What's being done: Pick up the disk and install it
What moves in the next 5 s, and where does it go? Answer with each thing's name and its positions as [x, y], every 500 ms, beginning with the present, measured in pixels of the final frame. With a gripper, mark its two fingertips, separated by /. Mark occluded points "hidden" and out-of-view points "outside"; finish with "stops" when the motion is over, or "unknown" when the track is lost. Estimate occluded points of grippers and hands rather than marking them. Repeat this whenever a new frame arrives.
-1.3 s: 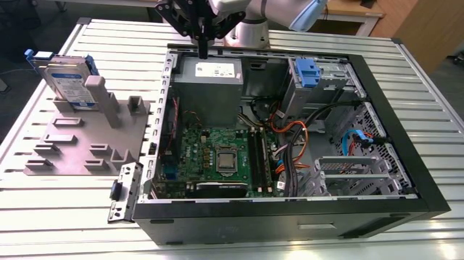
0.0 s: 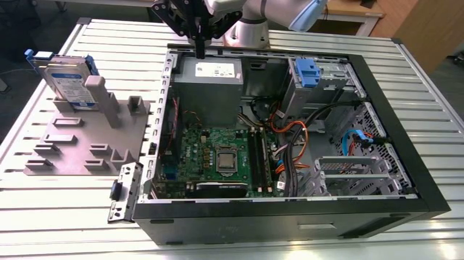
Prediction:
gripper: [203, 57]/[203, 57] [202, 57]/[202, 57] [202, 57]/[201, 57] [201, 57]/[200, 57] [198, 57]/[198, 57] [198, 57]/[197, 57] [196, 57]/[195, 57] [193, 57]/[192, 57] stops

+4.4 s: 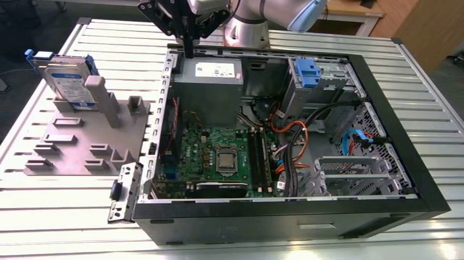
gripper: [192, 57]/[192, 57] [192, 57]/[191, 57] [191, 57]/[191, 57] [190, 57]/[190, 57] [188, 57]/[188, 57] [187, 57]/[187, 57] [187, 57]/[186, 57] [186, 57]/[186, 57] stops

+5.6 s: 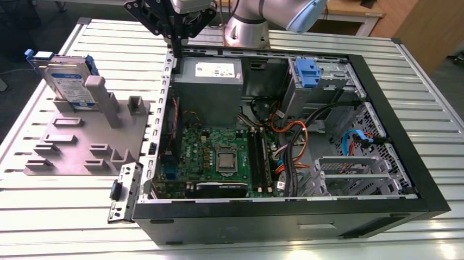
gripper: [182, 57]/[181, 57] [181, 57]/[181, 57] [181, 57]/[181, 57] [179, 57]/[179, 57] [176, 57]/[176, 57] [176, 57]/[176, 57] [176, 57]/[175, 57] [174, 57]/[173, 57] [173, 57]/[172, 57] stops

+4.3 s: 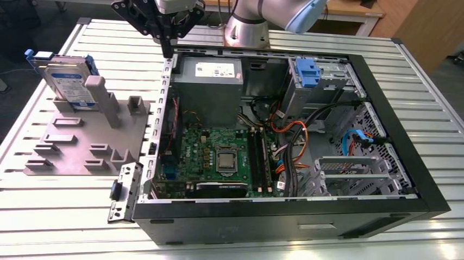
gripper: [172, 57]/[171, 57] [170, 57]/[169, 57] [169, 57]/[169, 57] [168, 57]/[168, 57] [167, 57]/[166, 57] [165, 57]/[164, 57] [164, 57]/[164, 57] [163, 57]/[163, 57] [161, 57]/[161, 57] [158, 56]/[158, 56] [155, 56]/[155, 56]

